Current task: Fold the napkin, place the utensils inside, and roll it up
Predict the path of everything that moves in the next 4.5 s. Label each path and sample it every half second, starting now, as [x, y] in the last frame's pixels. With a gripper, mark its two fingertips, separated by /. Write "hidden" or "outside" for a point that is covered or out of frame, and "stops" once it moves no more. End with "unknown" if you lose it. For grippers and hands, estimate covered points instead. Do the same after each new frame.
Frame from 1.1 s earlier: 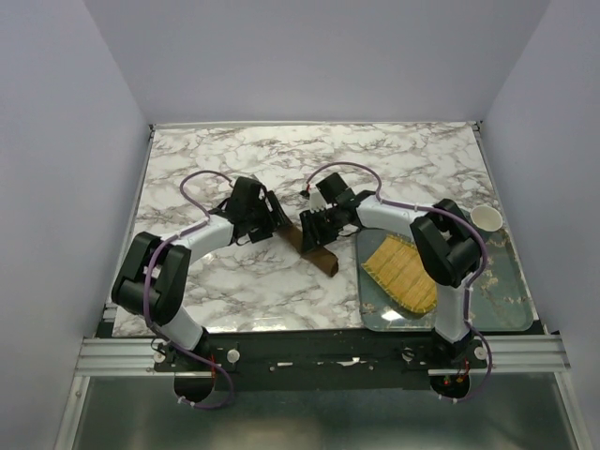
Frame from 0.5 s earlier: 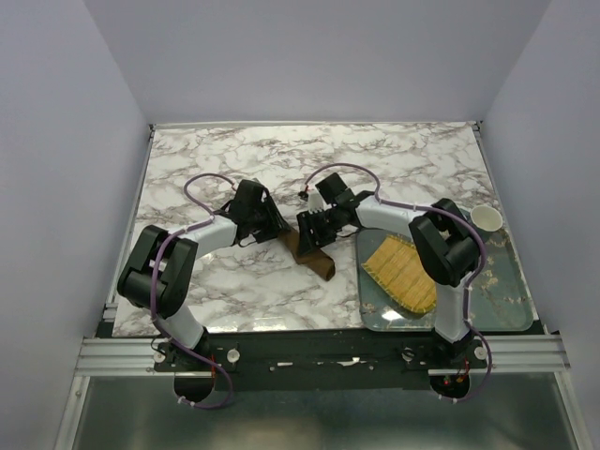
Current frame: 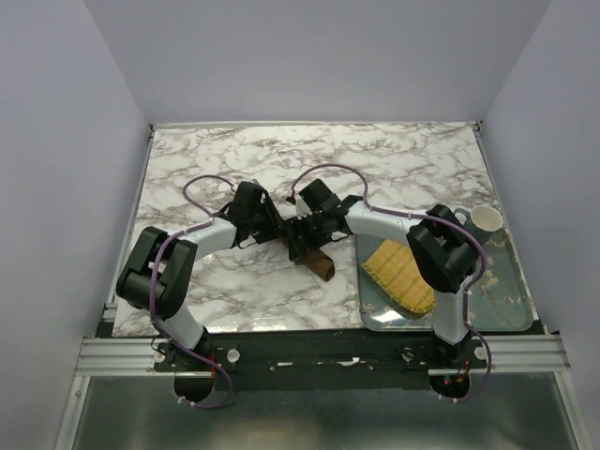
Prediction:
rolled brown napkin: [306, 252] [303, 252] [303, 241] [326, 218] [349, 195] [351, 183] stops
robot's left gripper: [277, 235]/[289, 228] [269, 237]/[285, 228] [240, 219]/[255, 206] [242, 222]/[257, 208] [244, 221]/[259, 208] [245, 221]/[259, 208] [245, 221]/[259, 208] [245, 222]/[260, 208] [261, 213]/[280, 204] [275, 182]/[296, 183]
robot's right gripper: [291, 258]/[308, 250] [295, 255]/[308, 246] [301, 246]/[312, 240] [324, 223]/[335, 219] [345, 201]/[356, 198] [346, 188]/[359, 184] [341, 190]/[362, 183] [339, 181]/[364, 172] [362, 166]/[394, 159] [414, 196]/[449, 193]

